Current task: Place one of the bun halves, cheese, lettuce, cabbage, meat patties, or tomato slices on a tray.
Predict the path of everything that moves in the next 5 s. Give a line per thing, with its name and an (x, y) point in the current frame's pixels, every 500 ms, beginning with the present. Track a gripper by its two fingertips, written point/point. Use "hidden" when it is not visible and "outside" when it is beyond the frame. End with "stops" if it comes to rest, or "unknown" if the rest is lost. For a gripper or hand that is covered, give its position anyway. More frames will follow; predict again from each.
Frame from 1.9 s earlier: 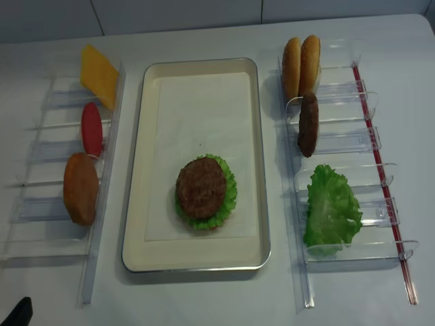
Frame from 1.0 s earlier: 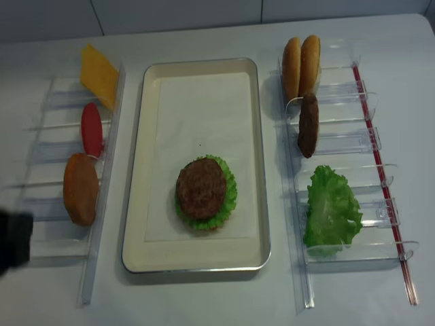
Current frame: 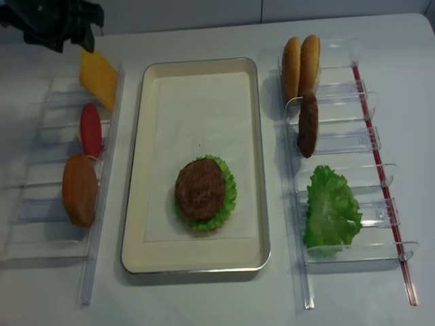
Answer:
orange cheese slice: (99, 76) (99, 76) (99, 76) (99, 76) (98, 67) (87, 23) (97, 71) (161, 126) (213, 165) (204, 165) (203, 176)
black robot gripper: (59, 52)/(91, 51) (68, 57)/(94, 57) (77, 62)/(98, 63) (86, 68)/(100, 69) (93, 65)/(95, 62) (79, 19)/(82, 16) (86, 68)/(88, 62) (151, 128)/(152, 122) (204, 169)/(204, 163) (195, 170)/(195, 164) (190, 182)/(190, 176)

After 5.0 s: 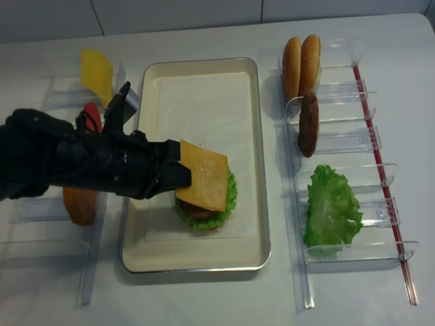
black robot gripper: (190, 182)/(190, 176) (190, 183)/(190, 177) (190, 185)/(190, 179) (160, 182)/(171, 177) (106, 146)/(120, 147) (49, 145)/(68, 141) (12, 243)/(11, 197) outside (31, 306)/(4, 295) (26, 302)/(13, 296) (22, 298)/(19, 297)

